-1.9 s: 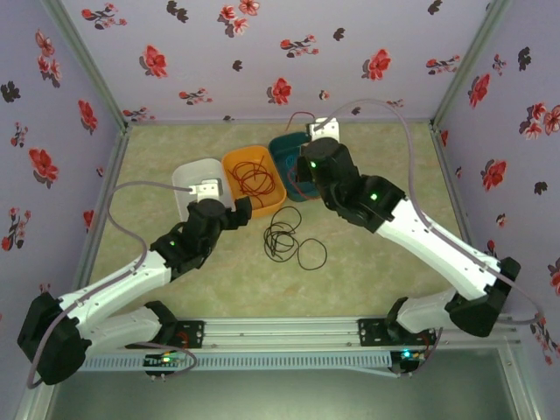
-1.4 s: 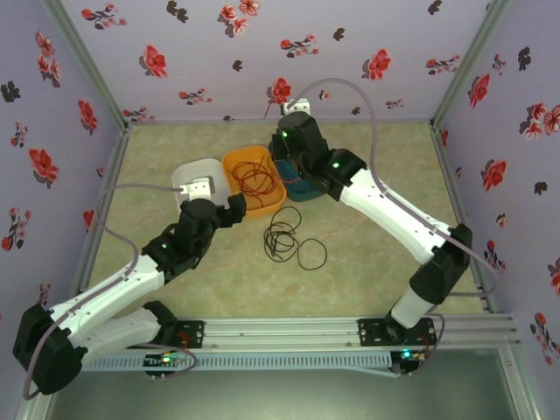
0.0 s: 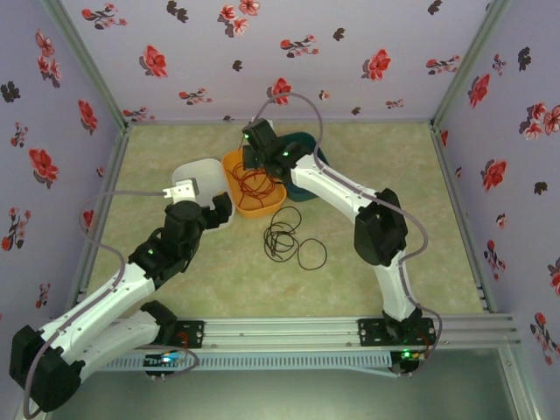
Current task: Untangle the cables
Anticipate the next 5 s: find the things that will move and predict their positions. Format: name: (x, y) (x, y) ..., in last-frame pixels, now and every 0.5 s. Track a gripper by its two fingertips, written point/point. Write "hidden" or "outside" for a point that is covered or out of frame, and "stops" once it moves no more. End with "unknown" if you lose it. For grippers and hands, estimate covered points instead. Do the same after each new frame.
black cable: (283, 236) (283, 236) (283, 236) (283, 236) (283, 236) (283, 236) (283, 236) (285, 233) (288, 229) (291, 225) (293, 226)
black cable: (297, 247) (297, 247) (297, 247) (297, 247) (297, 247) (297, 247) (297, 247) (295, 242) (293, 235) stops
black cable: (283, 234) (283, 234) (283, 234) (283, 234) (283, 234) (283, 234) (283, 234) (285, 231) (288, 227) (290, 224) (292, 225)
robot's left gripper: (189, 200)/(221, 193) (189, 200)/(221, 193) (189, 200)/(221, 194) (200, 198)/(233, 196) (248, 203)/(278, 216) (261, 222)/(284, 237) (264, 234)/(281, 245) (276, 239)/(277, 239) (280, 222)/(281, 223) (284, 219)/(284, 220) (288, 223)/(290, 224)
robot's right gripper: (254, 153)/(255, 153) (261, 168)/(262, 168) (257, 169)/(271, 169) (275, 164)/(306, 163) (317, 186)/(351, 188) (338, 200)/(372, 203) (356, 199)/(390, 208) (351, 209)/(383, 218) (319, 222)/(345, 227) (303, 226)/(322, 229) (316, 221)/(325, 223)

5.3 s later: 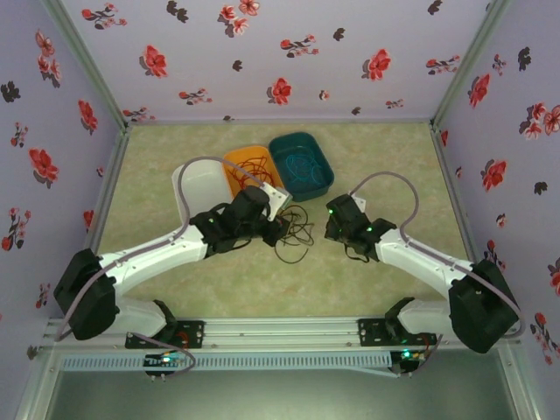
black cable: (293, 228) (290, 228) (288, 229) (289, 229) (298, 221) (307, 219) (321, 212) (342, 201) (364, 190) (361, 186) (358, 183)
black cable: (294, 238) (291, 238) (289, 238) (290, 239) (299, 235) (305, 234) (314, 232) (328, 230) (342, 228) (343, 225) (343, 223)
black cable: (293, 226) (290, 229) (287, 232) (288, 232) (296, 224) (301, 222) (307, 222) (314, 222) (322, 223) (327, 221) (332, 218)
robot's left gripper: (286, 222)/(289, 224) (272, 223)/(289, 232) (237, 218)/(268, 223) (230, 214)/(261, 217) (239, 207)/(269, 214) (267, 198)/(294, 209) (289, 194)/(308, 203) (295, 197)/(298, 198) (274, 213)/(280, 215) (282, 206)/(301, 215) (315, 194)/(334, 209)
robot's right gripper: (335, 225)/(338, 226) (334, 223)/(344, 226) (300, 213)/(314, 216) (305, 217)/(306, 217) (320, 191)/(321, 191) (327, 190)/(327, 190) (329, 182)/(330, 182) (343, 178)/(344, 178) (390, 159)/(390, 159) (388, 151)/(389, 151) (378, 148)/(379, 148)

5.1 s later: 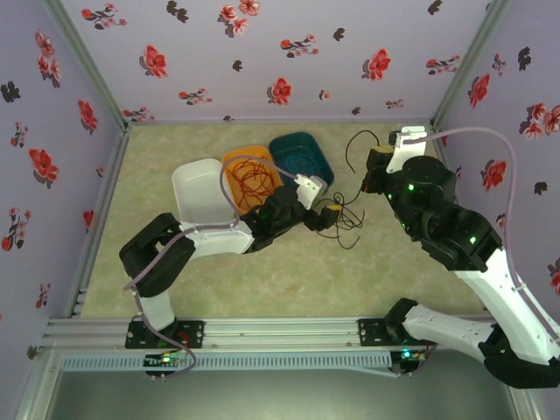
black cable: (357, 182) (352, 180) (370, 172) (394, 163) (419, 153) (402, 150) (376, 149) (360, 149) (359, 151) (358, 152) (358, 155)
black cable: (343, 222) (339, 222) (331, 233) (324, 246) (316, 260) (304, 262) (292, 261) (284, 262) (279, 268) (275, 273) (272, 276)
black cable: (333, 218) (331, 217) (328, 225) (324, 235) (321, 246) (313, 248) (305, 248) (299, 247) stops
robot's left gripper: (319, 192)/(338, 207) (328, 192)/(348, 211) (307, 196)/(316, 197) (302, 204)/(306, 204) (308, 221)/(314, 223) (296, 196)/(318, 206) (284, 205)/(303, 218) (273, 216)/(294, 240) (263, 222)/(275, 251) (267, 236)/(275, 266) (264, 241)/(272, 268)
robot's right gripper: (375, 148)/(376, 148) (368, 146)/(369, 146) (380, 145)/(381, 145) (443, 126)/(444, 126) (472, 125)/(473, 125) (436, 122)/(437, 122) (393, 115)/(394, 114) (388, 113)/(389, 113) (385, 118)/(386, 118) (384, 119)/(385, 119) (381, 121)/(382, 121)

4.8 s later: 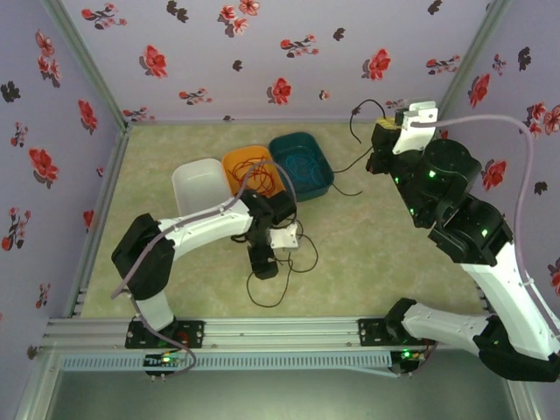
black cable: (357, 153) (359, 158) (360, 163) (362, 170) (361, 179) (361, 181) (357, 182) (352, 183) (346, 184) (338, 182) (333, 179)
black cable: (272, 276) (271, 276) (271, 275) (270, 272) (269, 219) (218, 179) (210, 189) (208, 196) (210, 202) stops
robot's left gripper: (260, 246)/(267, 273) (272, 239)/(279, 260) (276, 247)/(280, 258) (278, 247)/(278, 247) (255, 206)/(256, 206) (201, 163)/(201, 163) (187, 167)/(187, 167) (198, 180)/(198, 180) (201, 183)/(210, 183) (183, 175)/(214, 171) (167, 181)/(200, 173)
robot's right gripper: (381, 120)/(382, 120) (383, 124)/(384, 124) (391, 132)/(392, 132) (390, 143)/(391, 143) (388, 154)/(389, 154) (386, 155)/(387, 155) (381, 155)/(382, 155) (376, 155)/(377, 155) (367, 155)/(368, 155) (358, 154)/(359, 154) (352, 152)/(353, 152)

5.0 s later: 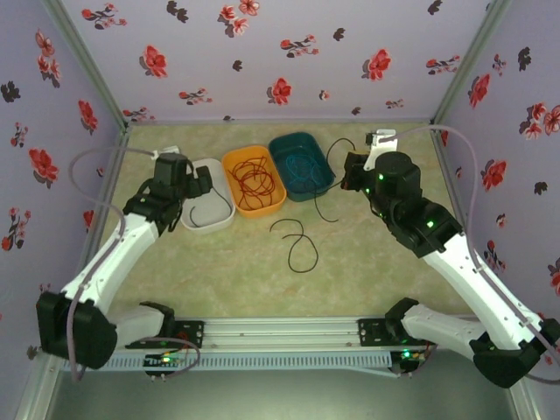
black cable: (333, 179) (315, 172) (302, 169) (291, 167) (286, 169) (273, 171) (241, 150) (217, 151) (212, 170) (208, 185) (206, 193)
robot's left gripper: (167, 181)/(200, 173) (182, 179)/(212, 173) (228, 174)/(253, 188) (270, 171)/(287, 195) (283, 175)/(285, 177) (270, 168)/(271, 169) (237, 152)/(238, 153) (202, 153)/(203, 154) (201, 172)/(201, 172) (199, 190)/(200, 190) (200, 195)/(201, 195)
robot's right gripper: (352, 152)/(353, 152) (335, 144)/(335, 144) (315, 134)/(316, 134) (311, 134)/(311, 134) (312, 133)/(313, 133) (309, 145)/(319, 146) (296, 167)/(305, 169) (309, 160)/(330, 163) (327, 153)/(362, 159) (337, 151)/(372, 158) (336, 151)/(372, 158)

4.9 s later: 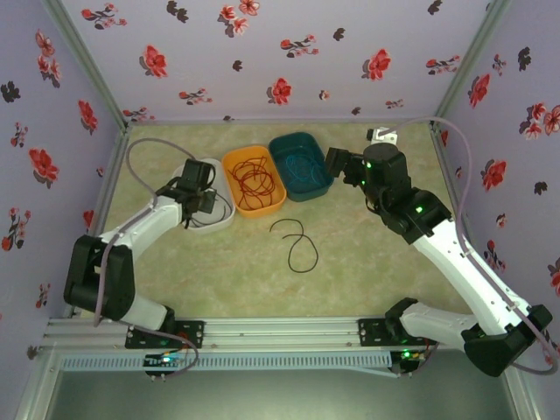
robot's left gripper: (199, 195)/(200, 195) (205, 196)/(206, 196) (206, 198)/(213, 200) (197, 187)/(216, 189) (189, 175)/(222, 176) (235, 196)/(265, 201) (248, 205)/(279, 208) (243, 202)/(274, 203) (240, 203)/(271, 205) (252, 218)/(274, 221) (269, 228)/(281, 231)
robot's right gripper: (337, 151)/(372, 158) (336, 152)/(371, 158) (334, 154)/(370, 160) (330, 156)/(365, 161) (331, 162)/(366, 167) (343, 180)/(377, 188) (340, 221)/(370, 229) (314, 248)/(336, 253) (312, 259)/(330, 262) (322, 259)/(329, 260) (322, 259)/(328, 260)

